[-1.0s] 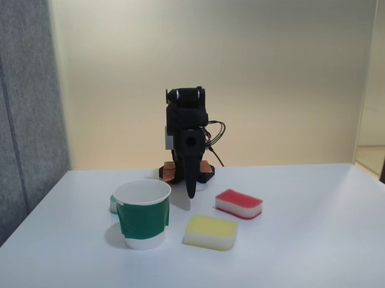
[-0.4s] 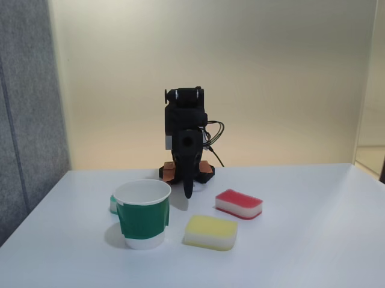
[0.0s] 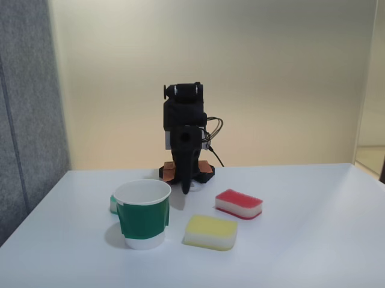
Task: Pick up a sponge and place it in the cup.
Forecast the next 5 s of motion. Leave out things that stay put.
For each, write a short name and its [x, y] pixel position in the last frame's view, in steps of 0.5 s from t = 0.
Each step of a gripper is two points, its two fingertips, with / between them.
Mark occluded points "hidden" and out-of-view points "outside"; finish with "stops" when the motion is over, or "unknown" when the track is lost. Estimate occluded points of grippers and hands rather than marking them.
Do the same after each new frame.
red and white sponge: [239, 204] [239, 204] [239, 204] [239, 204] [239, 204] [239, 204] [239, 204] [239, 204] [241, 205] [231, 188] [193, 155]
black robot gripper: [185, 193]/[185, 191] [185, 183]/[185, 181] [200, 173]/[199, 172] [246, 170]/[244, 169] [253, 177]/[248, 175] [247, 174]/[240, 174] [248, 184]/[233, 191] [245, 191]/[223, 201] [247, 197]/[229, 212] [233, 185]/[221, 189] [198, 155]/[191, 154]

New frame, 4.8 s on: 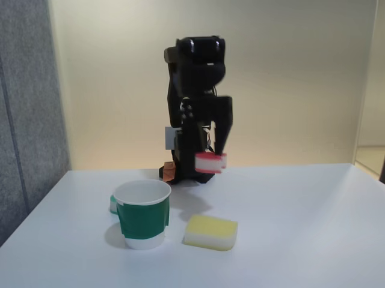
red and white sponge: [211, 163] [167, 143] [138, 149] [144, 198] [145, 209] stops
black robot gripper: [217, 158]/[206, 160] [170, 151]/[168, 146] [142, 157]/[140, 154] [138, 167]/[143, 148] [150, 128]/[158, 117] [189, 103]/[188, 100] [202, 109]/[198, 109] [197, 156]/[195, 154] [193, 195]/[192, 193] [192, 196]/[192, 193] [191, 197]/[191, 194]

